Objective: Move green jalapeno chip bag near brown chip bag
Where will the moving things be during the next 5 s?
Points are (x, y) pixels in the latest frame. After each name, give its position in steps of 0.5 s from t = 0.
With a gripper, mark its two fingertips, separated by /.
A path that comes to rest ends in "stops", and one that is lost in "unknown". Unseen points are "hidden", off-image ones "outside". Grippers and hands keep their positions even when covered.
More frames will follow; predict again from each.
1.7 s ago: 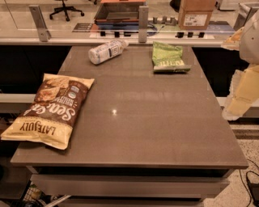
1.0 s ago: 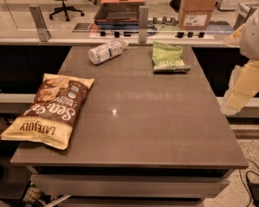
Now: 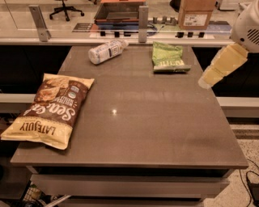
robot gripper: (202, 85)/(205, 78) (188, 78)/(191, 73) (174, 72)/(176, 68) (170, 69)/(172, 64) (165, 62)/(167, 59) (163, 65)/(163, 62) (161, 69)/(160, 65) (161, 70)/(159, 66) (165, 69)/(166, 64) (168, 67)/(171, 62) (169, 66)/(172, 60)

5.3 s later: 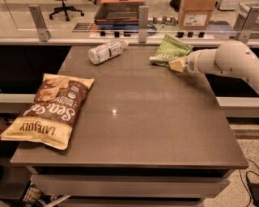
green jalapeno chip bag: (171, 53) (171, 53) (173, 51) (178, 46) (183, 42) (182, 44) (178, 49) (169, 56) (161, 69) (150, 83) (137, 94)
robot gripper: (169, 65)/(172, 60) (169, 65)/(172, 60) (172, 61)/(175, 55) (178, 53)/(182, 48) (185, 49)/(189, 44) (184, 52)/(188, 46) (180, 56)/(184, 49) (173, 64)/(177, 57) (167, 79)/(170, 71) (159, 93)/(162, 85) (146, 103)/(149, 95)

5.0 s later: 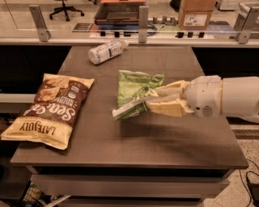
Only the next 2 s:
green jalapeno chip bag: (137, 94) (124, 99) (110, 104) stops
robot gripper: (146, 103)/(149, 95) (133, 108)/(135, 99) (119, 112)/(121, 103) (118, 112)/(121, 103) (118, 110)/(120, 101)

